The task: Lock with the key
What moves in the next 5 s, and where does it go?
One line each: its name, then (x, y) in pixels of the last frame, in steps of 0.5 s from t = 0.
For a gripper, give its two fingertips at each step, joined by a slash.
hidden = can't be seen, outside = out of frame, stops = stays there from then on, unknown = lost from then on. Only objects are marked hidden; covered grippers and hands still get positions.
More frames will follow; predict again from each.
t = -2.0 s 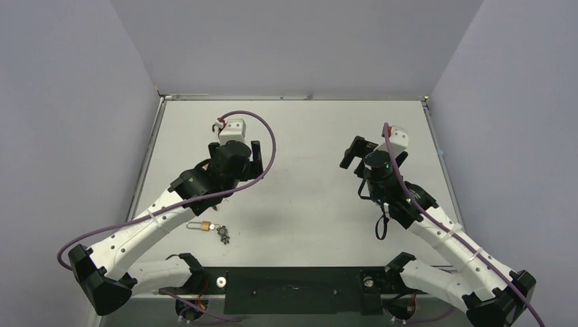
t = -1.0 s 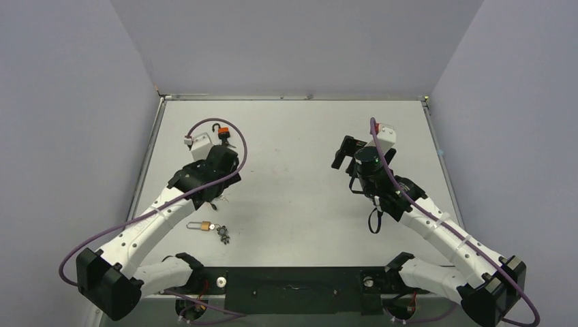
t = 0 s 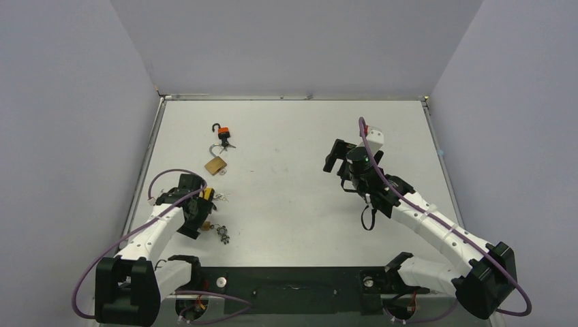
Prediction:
long-shackle brass padlock: (201, 226) (202, 224) (204, 222) (216, 216) (241, 200) (260, 183) (267, 180) (273, 178) (276, 177) (283, 172) (300, 158)
key with grey figurine keychain: (221, 233) (221, 233) (221, 233) (224, 232) (257, 205) hidden hidden (280, 193) hidden hidden (309, 174)
robot's left gripper: (198, 233)/(208, 214) (201, 229)/(207, 216) (204, 225)/(207, 218) (217, 222)/(220, 214) (241, 206)/(244, 198) (264, 187)/(266, 179) (272, 184)/(274, 176) (276, 183)/(278, 175) (278, 182)/(280, 174) (280, 179)/(283, 169) (277, 162)/(287, 157)
robot's right gripper: (327, 159)/(355, 165) (327, 159)/(354, 165) (325, 162)/(351, 168) (302, 170)/(327, 172) (270, 184)/(291, 181) (268, 185)/(283, 183) (274, 183)/(283, 181) (276, 180)/(284, 179) (279, 176)/(283, 176) (282, 172)/(286, 172) (306, 152)/(309, 152)

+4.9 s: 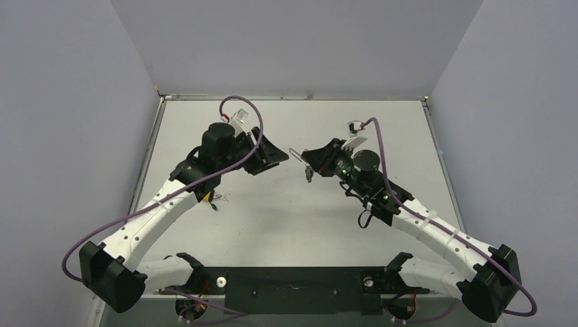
long-shackle brass padlock: (300, 157) (299, 168) (302, 166) (303, 163) (302, 163) (301, 163) (301, 163) (302, 163) (296, 156) (292, 145) (292, 140)
key with grey figurine keychain: (309, 173) (306, 185) (321, 181) (324, 178) (320, 179) (316, 180) (317, 178) (319, 180) (310, 173) (308, 159) (309, 158)
robot's left gripper: (278, 162)/(288, 156) (279, 158)/(289, 166) (284, 159)/(289, 172) (286, 163)/(289, 174) (287, 161)/(290, 171) (288, 160)/(290, 167) (288, 160)/(290, 164) (289, 161)/(290, 162) (286, 152)/(286, 154) (279, 137)/(280, 139) (278, 130)/(278, 132)
robot's right gripper: (304, 153)/(307, 153) (305, 163)/(307, 163) (310, 162)/(311, 162) (313, 158)/(313, 157) (309, 157)/(309, 157) (307, 157)/(308, 156) (308, 157)/(308, 156) (309, 158)/(310, 157) (313, 150)/(324, 144) (314, 140)/(325, 127) (300, 137)/(307, 120)

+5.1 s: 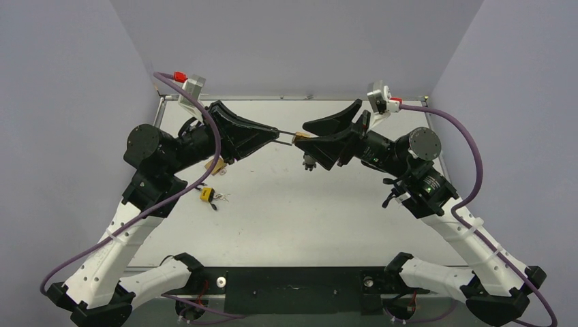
long-shackle brass padlock: (293, 138) (293, 138) (293, 138) (294, 138) (292, 143) (294, 153) (296, 160) stops
key with grey figurine keychain: (310, 158) (311, 157) (312, 160) (312, 158) (312, 162) (318, 175) (320, 180) stops
robot's left gripper: (277, 130)/(278, 131) (278, 129)/(278, 131) (279, 128)/(279, 130) (279, 128)/(279, 130) (279, 132)/(280, 135) (274, 149)/(276, 155) (276, 151)/(277, 158) (278, 152)/(279, 157) (278, 154)/(279, 155) (280, 154)/(280, 156) (283, 154)/(283, 155)
robot's right gripper: (296, 140)/(303, 124) (301, 141)/(303, 132) (301, 142)/(303, 133) (298, 141)/(300, 133) (297, 144)/(298, 140) (304, 158)/(304, 154) (305, 162)/(306, 158) (304, 162)/(304, 158) (304, 163)/(304, 160) (301, 162)/(301, 159) (299, 161)/(299, 157)

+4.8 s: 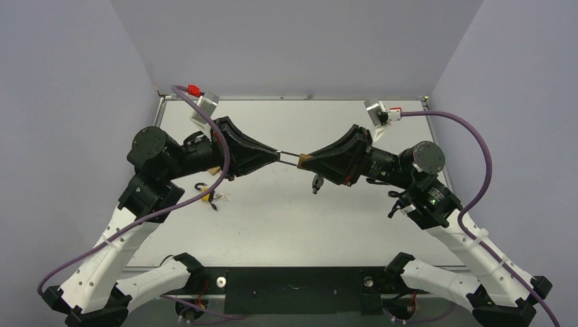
long-shackle brass padlock: (294, 160) (294, 159) (292, 152) (290, 147) (292, 147) (291, 145) (288, 140) (333, 183) (361, 209) stops
key with grey figurine keychain: (318, 181) (317, 179) (310, 172) (307, 169) (309, 170) (309, 168) (321, 174) (363, 186) (383, 197) (378, 203) (375, 202)
robot's left gripper: (281, 153)/(282, 155) (285, 151)/(286, 153) (279, 142)/(280, 143) (276, 136)/(277, 138) (281, 137)/(282, 137) (280, 136)/(282, 136) (274, 127)/(275, 128) (333, 180)/(335, 181) (360, 198)/(361, 198) (363, 197)/(365, 197) (348, 183)/(356, 184)
robot's right gripper: (299, 161)/(300, 158) (299, 161)/(299, 157) (296, 165)/(300, 153) (309, 167)/(313, 153) (305, 160)/(309, 152) (307, 158)/(308, 156) (322, 162)/(324, 161) (375, 175)/(377, 176) (389, 196)/(391, 198) (384, 198)/(385, 199) (378, 192)/(381, 194)

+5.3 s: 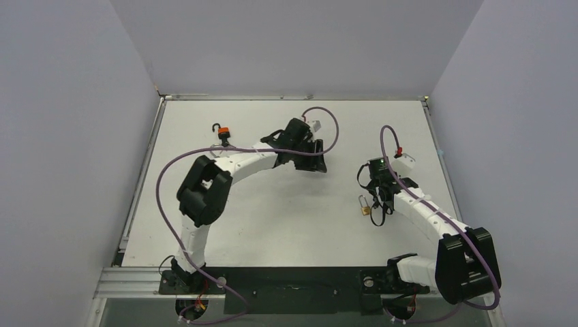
yellow padlock with keys: hidden (207, 193) (207, 193) (207, 193) (207, 193) (207, 193) (207, 193) (210, 192) (214, 188) (233, 171) (269, 157)
robot's left gripper: (316, 171)/(326, 171) (279, 168)/(293, 168) (257, 168)/(272, 165) (212, 176)/(226, 168) (186, 195)/(196, 180) (194, 198)/(200, 185) (196, 192)/(198, 186) (197, 188)/(198, 185) (199, 180)/(200, 178) (223, 162)/(224, 160) (259, 148)/(261, 146)
robot's right gripper: (374, 188)/(381, 192) (364, 180)/(381, 191) (356, 175)/(375, 188) (340, 175)/(361, 184) (332, 179)/(353, 185) (332, 177)/(353, 184) (331, 176)/(352, 183) (327, 178)/(347, 185) (311, 175)/(331, 178) (289, 172)/(309, 169) (285, 166)/(307, 151)

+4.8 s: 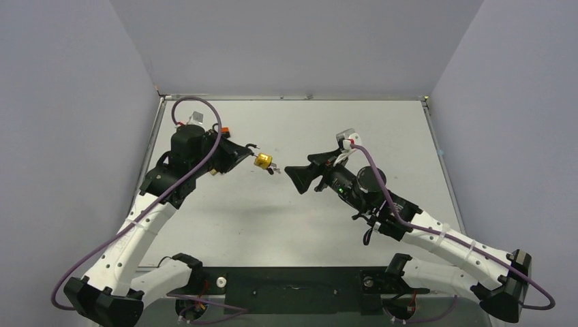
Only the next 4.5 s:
yellow padlock with keys: (261, 159) (283, 154) (290, 151) (291, 151) (292, 153) (298, 167) (299, 183) (302, 184) (305, 180) (303, 178)
robot's left gripper: (249, 152)/(250, 150) (270, 147)/(271, 145) (277, 143)/(278, 141) (279, 144)/(280, 142) (278, 145)/(280, 142) (262, 126)/(271, 130) (279, 147)/(282, 162) (286, 161)/(286, 176) (290, 169)/(289, 176) (290, 170)/(290, 179)
robot's right gripper: (286, 168)/(307, 156) (283, 163)/(306, 144) (281, 170)/(300, 151) (285, 163)/(296, 152) (288, 161)/(295, 154) (295, 175)/(301, 169) (299, 194)/(301, 187) (304, 194)/(303, 186) (305, 186)/(305, 179) (301, 184)/(302, 177)

